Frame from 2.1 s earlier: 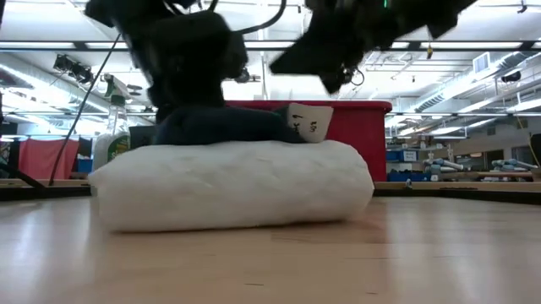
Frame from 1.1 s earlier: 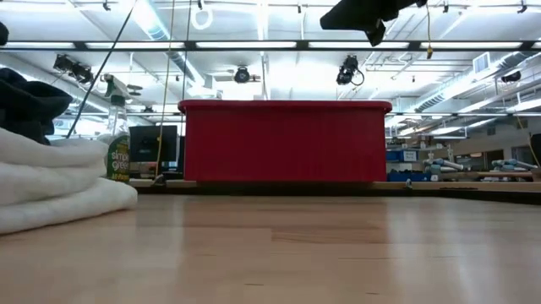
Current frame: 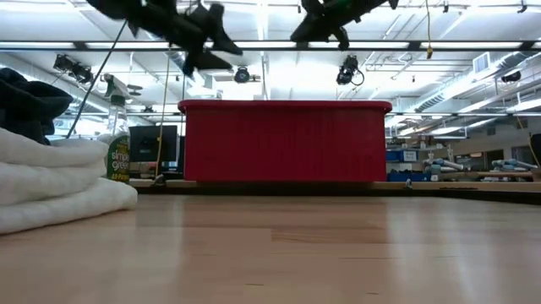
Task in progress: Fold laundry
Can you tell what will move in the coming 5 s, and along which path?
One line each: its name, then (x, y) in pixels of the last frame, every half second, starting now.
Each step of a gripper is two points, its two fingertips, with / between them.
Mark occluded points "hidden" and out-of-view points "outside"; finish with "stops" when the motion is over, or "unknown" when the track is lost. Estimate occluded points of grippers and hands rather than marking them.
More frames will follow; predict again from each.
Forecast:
turquoise cloth with tag: hidden hidden hidden hidden hidden hidden hidden (273, 55) (325, 92) (375, 126) (376, 161)
robot's left gripper: (232, 67)/(242, 53) (244, 93)/(254, 85) (244, 125)/(252, 118) (242, 127)/(247, 125) (250, 175)/(254, 173) (254, 142)/(254, 142) (257, 9)/(257, 9) outside outside outside (264, 89)/(264, 89)
robot's right gripper: (290, 40)/(292, 41) (309, 88)/(310, 89) (328, 126)/(329, 127) (302, 113)/(305, 117) (301, 120)/(308, 126) (298, 107)/(304, 115) (300, 46)/(303, 52) outside/(321, 6) (386, 23)/(389, 31) (436, 37)/(436, 44) (460, 60)/(459, 65)

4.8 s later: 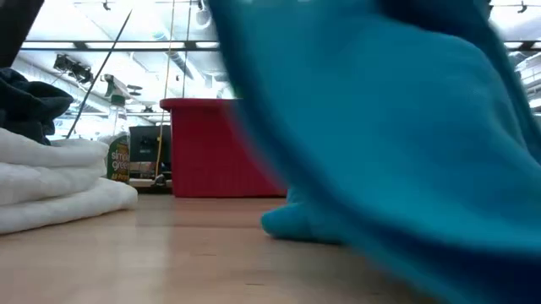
turquoise cloth with tag: (397, 135) (345, 199) (347, 201) (332, 198) (317, 196) (304, 169) (465, 59) (266, 182) (280, 183) (293, 185) (301, 189)
robot's left gripper: outside (254, 120)/(259, 115) (361, 63)/(383, 28) (454, 161)/(500, 129) (383, 221)/(406, 220) (385, 95)/(386, 94) outside (296, 129)/(297, 128) (266, 90)/(267, 89) (279, 76)/(280, 76) (216, 136)/(216, 135)
robot's right gripper: (454, 46)/(452, 53) (474, 89)/(474, 93) (503, 130)/(505, 131) (495, 114)/(500, 117) (479, 110)/(485, 113) (483, 100)/(489, 105) (466, 83)/(472, 90) (418, 60)/(424, 80) (339, 143)/(343, 155) (345, 210)/(346, 211) (367, 136)/(374, 146)

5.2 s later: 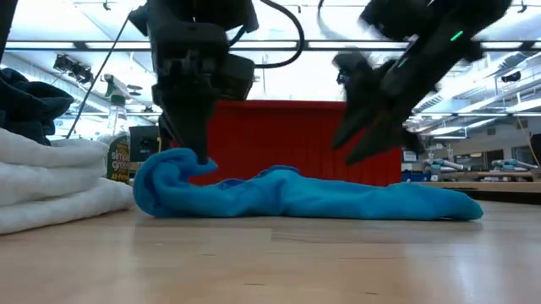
turquoise cloth with tag: (296, 194) (296, 193) (283, 171) (334, 93) (413, 60) (321, 189) (291, 199) (284, 199) (283, 199) (283, 199) (318, 206)
robot's left gripper: (202, 165)/(202, 165) (210, 171)/(210, 170) (198, 153)/(198, 152) outside outside (239, 159)/(240, 159) (210, 175)/(211, 175) (203, 142)/(204, 134) (202, 129)/(190, 123) (207, 128)/(193, 123) (208, 133)/(192, 129)
robot's right gripper: (332, 149)/(346, 163) (285, 177)/(299, 200) (270, 149)/(271, 151) (350, 8)/(350, 9) (397, 33)/(397, 33) (331, 139)/(340, 144) (323, 119)/(326, 129) (289, 184)/(292, 192) (441, 212)/(437, 214) (289, 175)/(295, 179) (406, 214)/(407, 215)

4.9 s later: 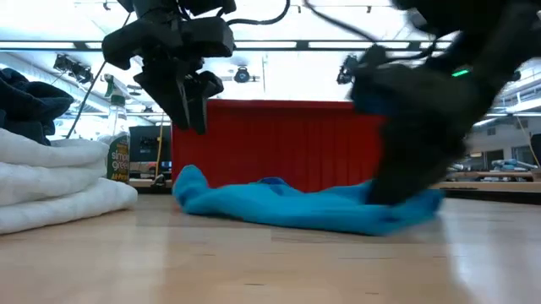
turquoise cloth with tag: (309, 205) (358, 208) (380, 209) (376, 194) (362, 159) (352, 176) (359, 187) (357, 184) (358, 184) (369, 193) (369, 193)
robot's left gripper: (201, 133)/(185, 129) (248, 88)/(217, 90) (241, 184)/(204, 194) (220, 187)/(214, 189) (271, 95)/(271, 94) (266, 130)/(266, 130) (272, 148)/(277, 145) (276, 138)/(284, 128) (291, 117)/(297, 102) (305, 95)/(311, 76) (303, 90)/(309, 68)
robot's right gripper: (368, 223)/(371, 224) (469, 129)/(462, 137) (515, 177)/(478, 190) outside/(539, 213) (430, 104)/(430, 104) (398, 159)/(398, 159) (404, 184)/(407, 185) (416, 162)/(424, 167) (429, 153)/(434, 154) (445, 180)/(451, 185) (442, 177)/(474, 195)

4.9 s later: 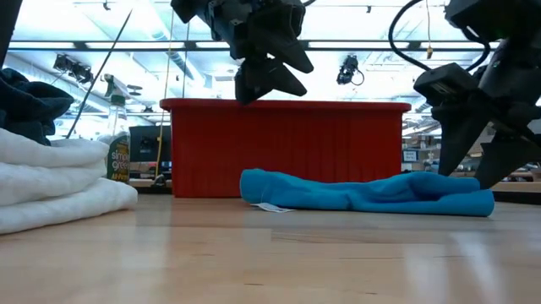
turquoise cloth with tag: (369, 193) (372, 194) (408, 204) (420, 208) (418, 209) (418, 209) (416, 209) (415, 209) (413, 207) (361, 149) (322, 115)
robot's left gripper: (303, 90)/(309, 69) (303, 91)/(309, 70) (304, 89)/(312, 67) (303, 91)/(311, 72) (266, 128)/(291, 103) (254, 188)/(288, 156) (267, 193)/(297, 162) (272, 214)/(296, 190) (274, 213)/(285, 204) (282, 130)/(282, 129) outside
robot's right gripper: (443, 177)/(475, 195) (470, 182)/(471, 183) (528, 168)/(530, 171) (490, 72)/(499, 109) (369, 113)/(380, 134) (371, 158)/(390, 174) (335, 186)/(355, 211) (339, 171)/(355, 203) (323, 197)/(335, 218) (306, 140)/(306, 142) (293, 21)/(294, 21)

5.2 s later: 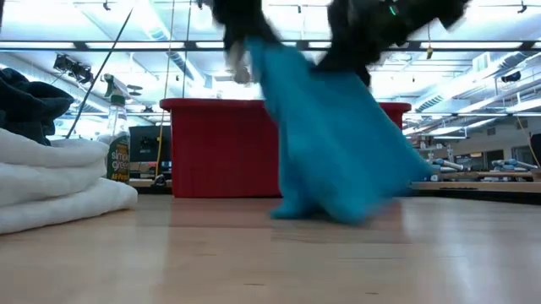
turquoise cloth with tag: (334, 139) (338, 139) (328, 91) (351, 139) (365, 139) (363, 132) (369, 131) (372, 134) (364, 139) (363, 141) (368, 139)
robot's left gripper: (279, 44)/(279, 43) (295, 37)/(295, 35) outside (306, 77)/(306, 76) (326, 86)/(327, 82) (318, 94)/(326, 69) (320, 102)/(331, 72) (326, 102)/(331, 88) (318, 40)/(318, 39) (315, 126)/(315, 122) (320, 85)/(321, 83)
robot's right gripper: (304, 78)/(304, 79) (309, 67)/(309, 69) (318, 39)/(319, 40) (344, 111)/(344, 111) (364, 113)/(364, 113) (355, 85)/(355, 85) (354, 69)/(354, 70) (345, 63)/(345, 63) (328, 30)/(329, 30) (406, 108)/(405, 110) (366, 88)/(366, 89)

